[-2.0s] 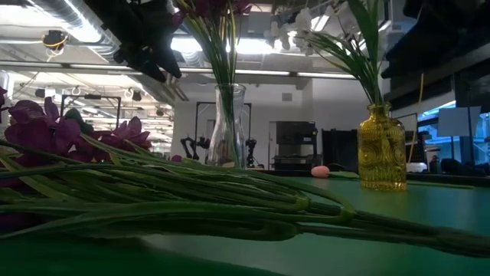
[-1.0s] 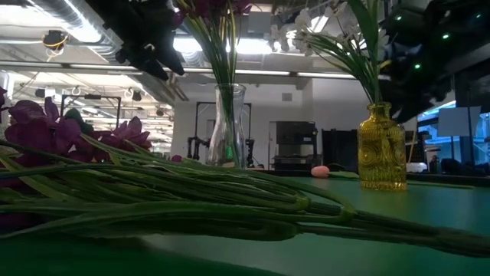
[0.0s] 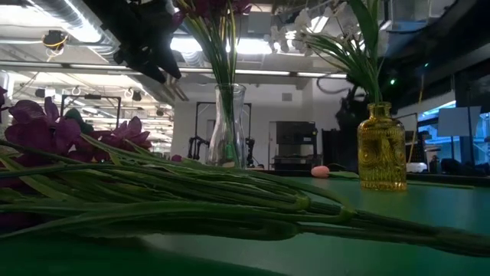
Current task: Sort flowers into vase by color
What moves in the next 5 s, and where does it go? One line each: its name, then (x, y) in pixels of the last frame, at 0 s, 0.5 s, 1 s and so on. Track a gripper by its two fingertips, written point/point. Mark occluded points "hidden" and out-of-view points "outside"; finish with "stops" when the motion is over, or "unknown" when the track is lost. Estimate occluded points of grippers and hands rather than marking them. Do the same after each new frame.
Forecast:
pink tulip: (380, 179) (380, 179) (379, 155) (379, 132) (409, 79) (438, 26) (442, 2) (425, 12) (410, 19) (392, 29) (386, 31)
robot's right gripper: (335, 151)/(351, 154) (344, 176)/(358, 176) (351, 177)/(353, 177) (347, 133)/(347, 133) (374, 37)/(374, 37) outside outside outside outside (383, 6)/(383, 6) outside

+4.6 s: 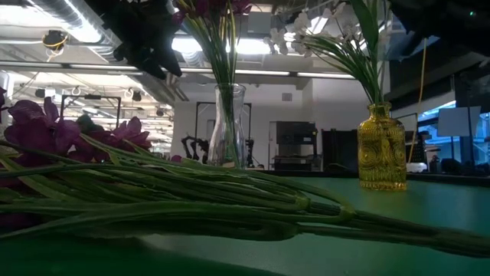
pink tulip: (388, 31) (385, 32) (383, 31) (380, 15) (378, 12) (376, 23) (400, 23) (402, 23) (403, 19) (407, 12) (419, 9)
yellow glass vase: (382, 150) (382, 150) (382, 150) (382, 150) (382, 150) (382, 150) (410, 150) (416, 150) stops
white flower bunch: (354, 61) (354, 61) (354, 61) (354, 61) (354, 61) (355, 62) (386, 65) stops
robot's left gripper: (165, 79)/(180, 76) (164, 80)/(179, 77) (165, 80)/(179, 77) (164, 81)/(178, 78) (164, 81)/(178, 78) (162, 82)/(176, 80) (160, 84)/(174, 82) (160, 84)/(174, 82) (163, 76)/(178, 73) (169, 60)/(183, 56) (170, 59)/(184, 55)

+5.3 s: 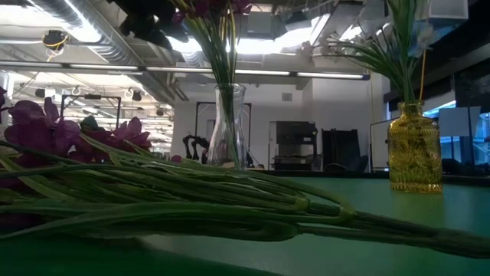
pink tulip: (426, 8) (439, 12) (424, 22) (410, 31) (406, 32) (406, 30) (408, 28) (407, 33) (405, 40) (403, 47) (403, 51)
robot's left gripper: (173, 49)/(187, 43) (187, 11)/outside (190, 1)/outside (189, 3)/outside (189, 3)/outside (189, 4)/outside (187, 8)/outside (186, 9)/outside stops
robot's right gripper: outside outside outside outside outside outside outside outside outside (375, 12)/(373, 14) outside/(374, 20)

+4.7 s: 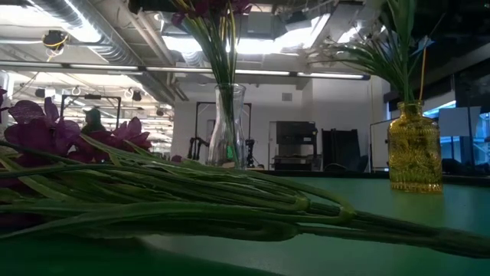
pink tulip: (403, 50) (403, 51) (403, 52) (403, 54) (402, 55) (401, 59) (398, 68) stops
robot's left gripper: (185, 12)/outside (185, 13)/outside (185, 13)/outside (185, 13)/outside (184, 15)/outside (183, 17)/(192, 1) (182, 18)/(191, 1) (182, 19)/(191, 3) (171, 15)/(182, 2) (139, 26)/(149, 13) (135, 38)/(146, 27)
robot's right gripper: (380, 5)/(374, 14) outside/(378, 15) outside outside outside outside outside outside outside outside/(413, 11) (446, 96)/(443, 108)

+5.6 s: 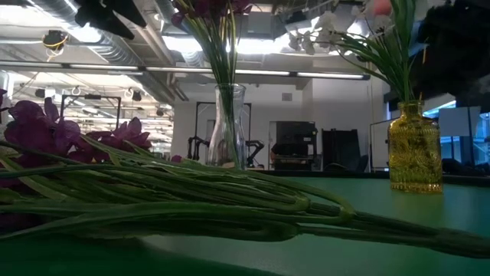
pink tulip: (397, 71) (397, 71) (397, 71) (397, 71) (397, 71) (397, 71) (397, 71) (394, 71) (389, 73) (381, 75) (367, 78)
yellow glass vase: (415, 150) (415, 150) (415, 150) (415, 150) (415, 150) (415, 150) (415, 150) (411, 150) (404, 151) (396, 151) (379, 151)
white flower bunch: (378, 61) (378, 61) (378, 61) (378, 61) (378, 61) (378, 61) (378, 61) (375, 63) (370, 65) (363, 67) (350, 70)
robot's right gripper: (415, 73)/(412, 88) (415, 24)/(408, 43) (405, 5)/(392, 24) outside/(395, 15) (427, 9)/(412, 25) (440, 55)/(426, 69) (462, 112)/(452, 121) (444, 134)/(443, 139) (430, 130)/(433, 136) (415, 134)/(420, 139) (393, 142)/(400, 145)

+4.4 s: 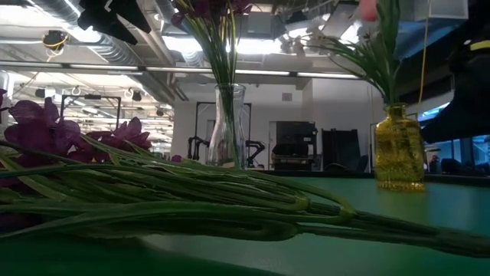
pink tulip: (384, 74) (370, 77) (360, 80) stops
yellow glass vase: (399, 151) (382, 151) (371, 151) stops
white flower bunch: (365, 67) (352, 69) (344, 71) stops
dark purple tulip: hidden hidden hidden hidden hidden hidden hidden hidden hidden (69, 103) (80, 48)
robot's left gripper: (137, 44)/(150, 34) (137, 44)/(150, 34) (137, 45)/(149, 34) (125, 56)/(134, 43) (79, 111)/(78, 103) (55, 152)/(50, 153) (46, 170)/(42, 180) (45, 175)/(44, 182) (53, 179)/(53, 179) (74, 127)/(74, 127) (94, 56)/(94, 56)
robot's right gripper: (420, 130)/(425, 136) (398, 144)/(404, 146) (385, 145)/(392, 146) (402, 146)/(407, 150) (392, 90)/(396, 97) (400, 37)/(400, 49) (399, 37)/(400, 48) (399, 37)/(400, 48) (398, 36)/(399, 47) (396, 31)/(397, 42) outside

